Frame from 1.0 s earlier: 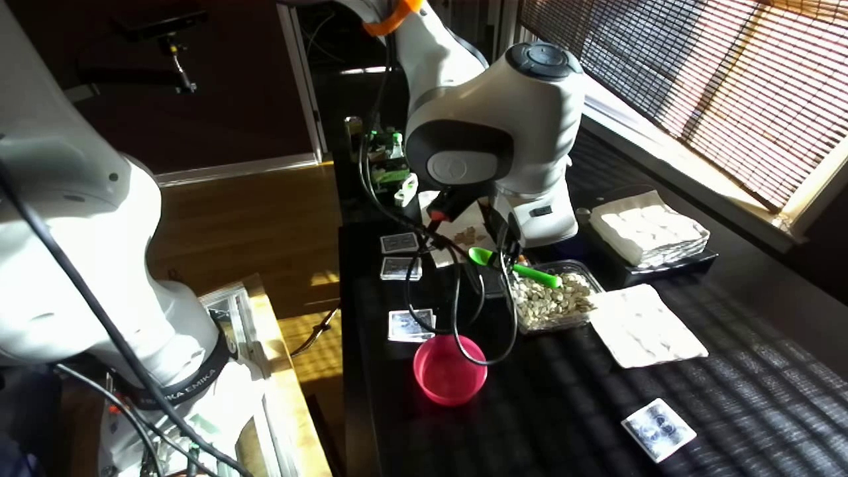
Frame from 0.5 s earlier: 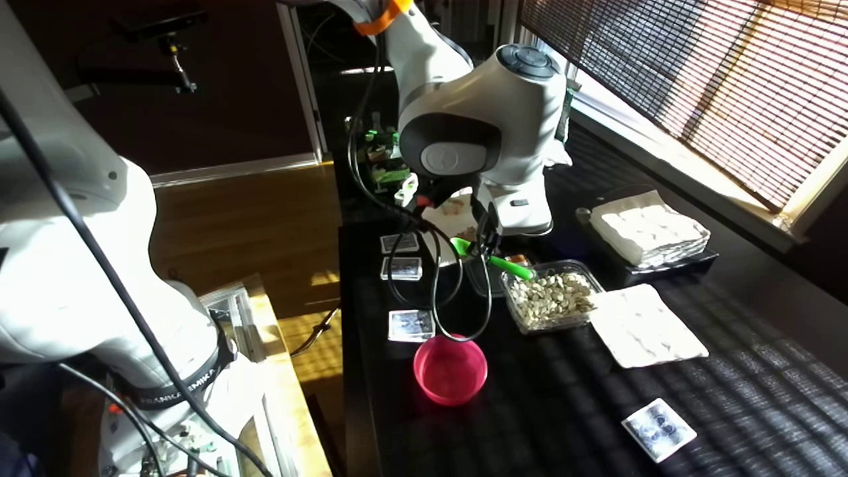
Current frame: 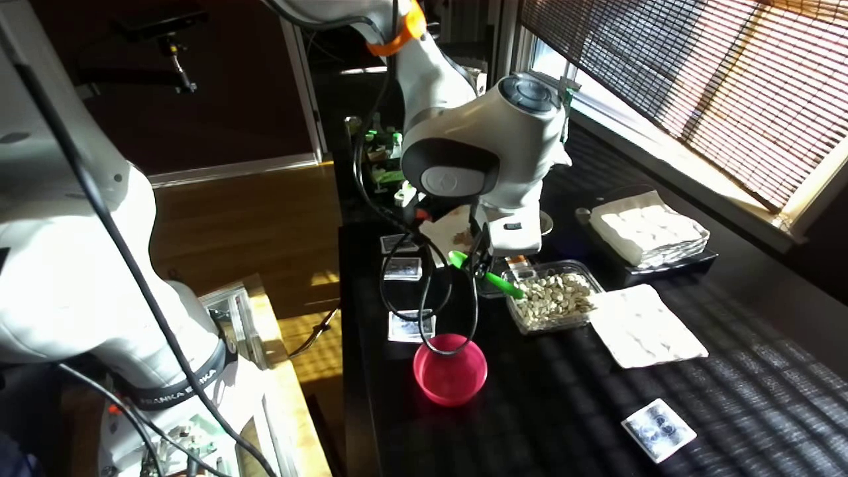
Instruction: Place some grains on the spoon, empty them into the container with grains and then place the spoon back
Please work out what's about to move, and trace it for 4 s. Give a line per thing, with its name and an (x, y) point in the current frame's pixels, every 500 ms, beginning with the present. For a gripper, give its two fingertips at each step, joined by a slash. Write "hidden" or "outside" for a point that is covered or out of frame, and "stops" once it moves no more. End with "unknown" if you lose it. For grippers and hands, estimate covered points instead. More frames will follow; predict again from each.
green plastic spoon: (486, 274) (485, 295) (480, 307) (477, 312) (474, 318) stops
gripper: (482, 278)/(486, 273) (481, 298)/(486, 294) (475, 309)/(480, 305) (472, 313)/(477, 308) (467, 316)/(477, 308) (461, 319)/(487, 299) (464, 300)/(493, 273) (488, 289)/(506, 253) (486, 262)/(486, 224)

